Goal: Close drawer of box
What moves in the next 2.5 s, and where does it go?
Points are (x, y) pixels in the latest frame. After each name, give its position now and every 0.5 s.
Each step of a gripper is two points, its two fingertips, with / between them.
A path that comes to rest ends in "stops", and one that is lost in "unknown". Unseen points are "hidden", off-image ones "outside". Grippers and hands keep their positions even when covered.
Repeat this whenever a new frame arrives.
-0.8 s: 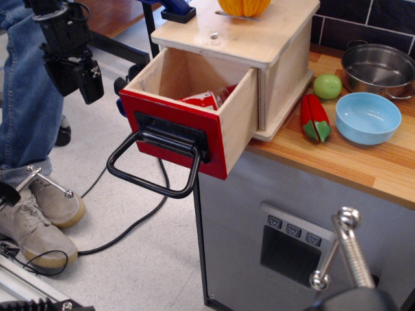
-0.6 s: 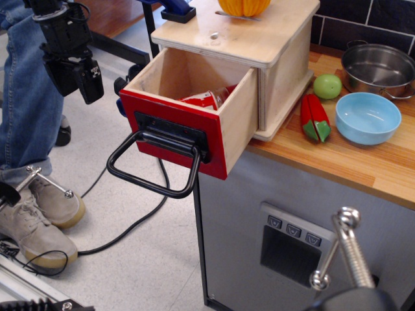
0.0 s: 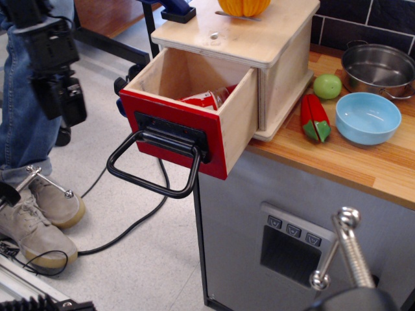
wooden drawer with red front and black handle: (187, 115) (187, 115) (187, 115) (187, 115) (187, 115) (202, 95)
black robot gripper: (53, 117)/(75, 124) (61, 135)/(86, 142) (86, 136)/(115, 145) (111, 138)/(144, 147) (136, 139)/(172, 149) (144, 103)/(182, 112)

